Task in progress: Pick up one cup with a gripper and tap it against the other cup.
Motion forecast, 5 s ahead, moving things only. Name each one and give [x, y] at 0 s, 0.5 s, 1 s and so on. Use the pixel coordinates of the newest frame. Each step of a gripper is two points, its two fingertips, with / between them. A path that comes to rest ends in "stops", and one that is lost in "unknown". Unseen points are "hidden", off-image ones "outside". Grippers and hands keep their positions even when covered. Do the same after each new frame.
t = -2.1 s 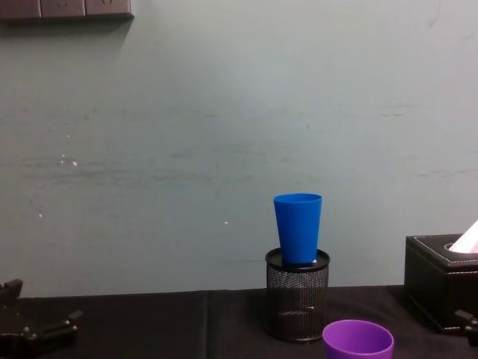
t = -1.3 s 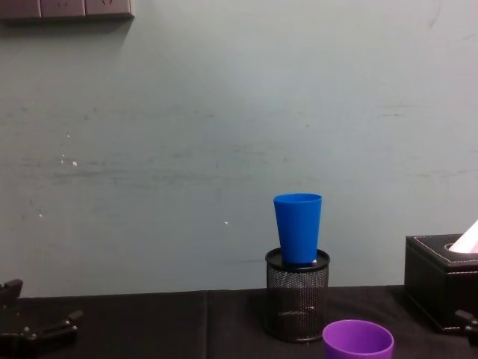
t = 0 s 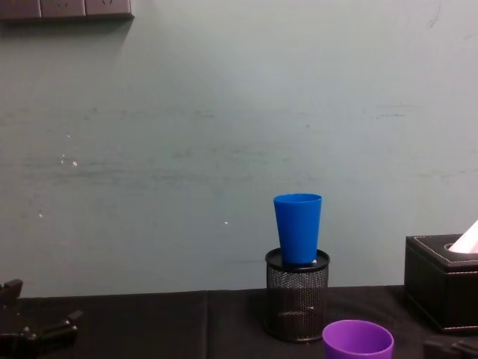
purple plastic cup: [356, 358] [356, 358] [356, 358] [357, 358] [351, 332] [340, 286] [338, 278] stops
robot's right gripper: outside/[423, 350] outside/[381, 342] outside/[358, 341] [321, 354]/[356, 333] [310, 321]/[345, 306] [299, 252]/[336, 240] stops

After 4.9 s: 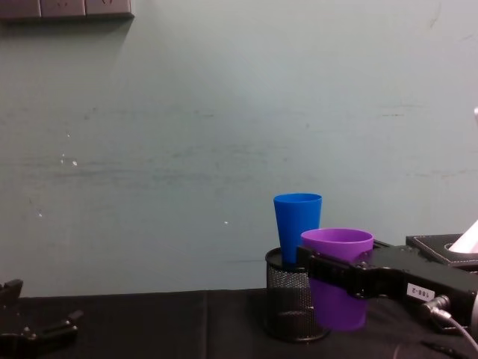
purple plastic cup: [338, 279] [338, 279] [338, 279] [338, 279] [338, 279] [338, 279] [338, 279] [337, 280] [335, 281] [324, 257] [311, 243]
robot's right gripper: [299, 254]/[336, 243] [299, 254]/[336, 243] [299, 254]/[336, 243] [299, 254]/[336, 243] [299, 254]/[336, 243] [299, 254]/[336, 243] [299, 254]/[336, 243] [299, 254]/[336, 243] [298, 256]/[334, 244] [292, 234]/[327, 224] [278, 223]/[313, 217]

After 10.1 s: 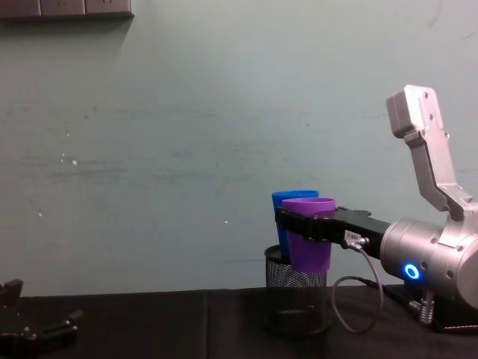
purple plastic cup: [309, 234] [309, 234] [309, 234] [309, 234] [309, 234] [309, 234] [309, 234] [309, 234] [309, 234] [312, 245] [342, 306]
robot's right gripper: [279, 213]/[314, 209] [279, 213]/[314, 209] [279, 214]/[314, 209] [279, 213]/[314, 209] [279, 213]/[314, 209] [279, 213]/[314, 209] [279, 214]/[314, 209] [279, 213]/[314, 209] [279, 213]/[314, 209] [281, 223]/[317, 218] [304, 288]/[346, 276]

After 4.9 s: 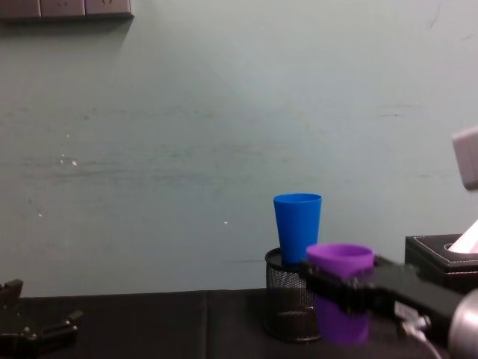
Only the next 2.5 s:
purple plastic cup: [341, 293] [343, 358] [342, 358] [349, 358] stops
robot's right gripper: [303, 267]/[343, 257] [305, 340]/[348, 326] [298, 348]/[354, 329] [327, 279]/[389, 261] [416, 284]/outside [418, 285]/outside

